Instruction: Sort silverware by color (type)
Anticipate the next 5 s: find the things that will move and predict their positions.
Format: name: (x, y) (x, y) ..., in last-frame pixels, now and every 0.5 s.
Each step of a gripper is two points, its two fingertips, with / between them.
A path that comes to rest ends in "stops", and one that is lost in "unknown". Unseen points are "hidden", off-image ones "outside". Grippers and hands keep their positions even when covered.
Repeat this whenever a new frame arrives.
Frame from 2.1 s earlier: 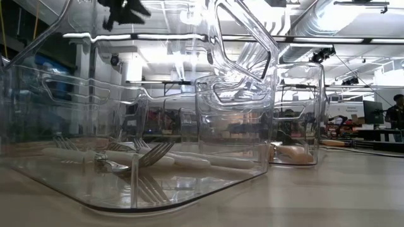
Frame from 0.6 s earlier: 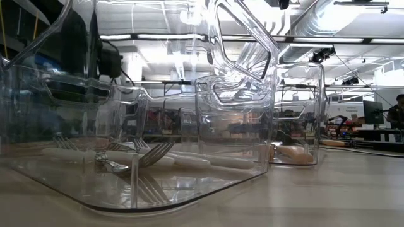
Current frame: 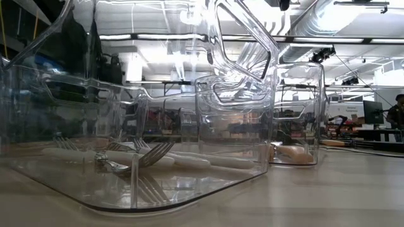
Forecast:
wooden-handled fork: (85, 144) (85, 144) (86, 139) (98, 114) (127, 56) (149, 5) (153, 1) (155, 1) (155, 1) hidden hidden
robot's left gripper: (72, 130)/(64, 130) (68, 132)/(64, 132) (71, 131)/(71, 131) (99, 117)/(99, 117) (144, 63)/(144, 63) outside outside outside outside outside outside

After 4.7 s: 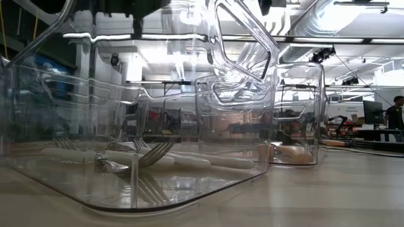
wooden-handled fork: hidden hidden hidden hidden hidden hidden (266, 6) (265, 5) (264, 17) (265, 49) (265, 87)
robot's right gripper: outside outside outside outside outside outside outside outside (248, 4)/(249, 7) (258, 52)/(260, 54) (263, 88)/(265, 89)

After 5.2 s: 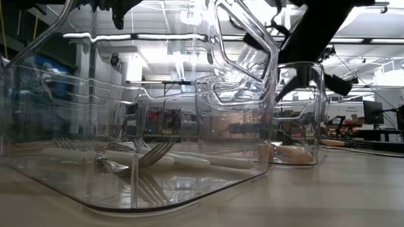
wooden-handled fork: (264, 110) (262, 130) (264, 149) stops
robot's right gripper: (262, 102)/(265, 104) (264, 119)/(269, 121) (261, 118)/(276, 125) (259, 71)/(274, 82) outside/(263, 7) outside outside outside (299, 49)/(305, 50) (347, 112)/(353, 111) (354, 136)/(361, 135)

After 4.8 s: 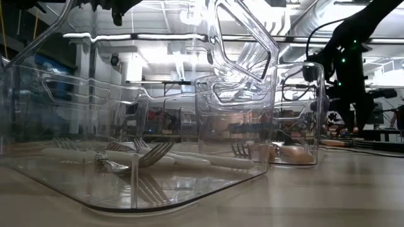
wooden-handled fork: (345, 144) (345, 144) (336, 136) (328, 128) (295, 87) (257, 19) hidden hidden (281, 21) (276, 68) (266, 91)
robot's right gripper: (353, 131)/(360, 129) (353, 143)/(360, 141) (351, 150)/(356, 149) (350, 142)/(350, 142) (300, 95)/(300, 95) (255, 17)/(255, 17) (243, 2)/(243, 2) (243, 2)/(243, 2) (309, 36)/(309, 36) (294, 78)/(294, 78) (289, 116)/(289, 116)

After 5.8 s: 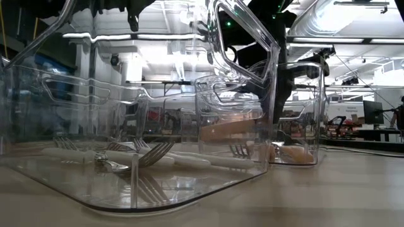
wooden-handled fork: (249, 127) (251, 136) (254, 149) stops
robot's left gripper: outside outside outside outside outside outside outside outside outside (162, 33)/(167, 27) (157, 94)/(162, 93)
robot's right gripper: (273, 120)/(273, 120) (273, 121)/(273, 121) (282, 120)/(265, 121) (284, 74)/(271, 78) (257, 41)/(254, 48) outside/(232, 6) stops

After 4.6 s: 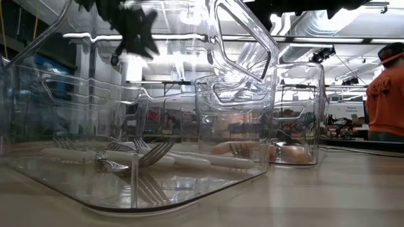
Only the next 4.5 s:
metal fork: (155, 143) (155, 143) (155, 143) (155, 143) (155, 143) (155, 143) (154, 140) (153, 138) (151, 136) (144, 139)
robot's left gripper: (157, 47)/(163, 43) (159, 101)/(164, 101) (159, 126)/(164, 126) (159, 124)/(164, 125) (158, 130)/(163, 131) (157, 132)/(161, 134) (159, 136)/(159, 136) (162, 138)/(162, 138) (166, 112)/(166, 112) (154, 129)/(154, 129)
robot's right gripper: outside/(231, 8) outside/(231, 8) outside/(232, 10) (231, 1)/(231, 13) (231, 2)/(231, 13) (231, 2)/(231, 13) (232, 4)/(232, 15) (232, 8)/(233, 20) stops

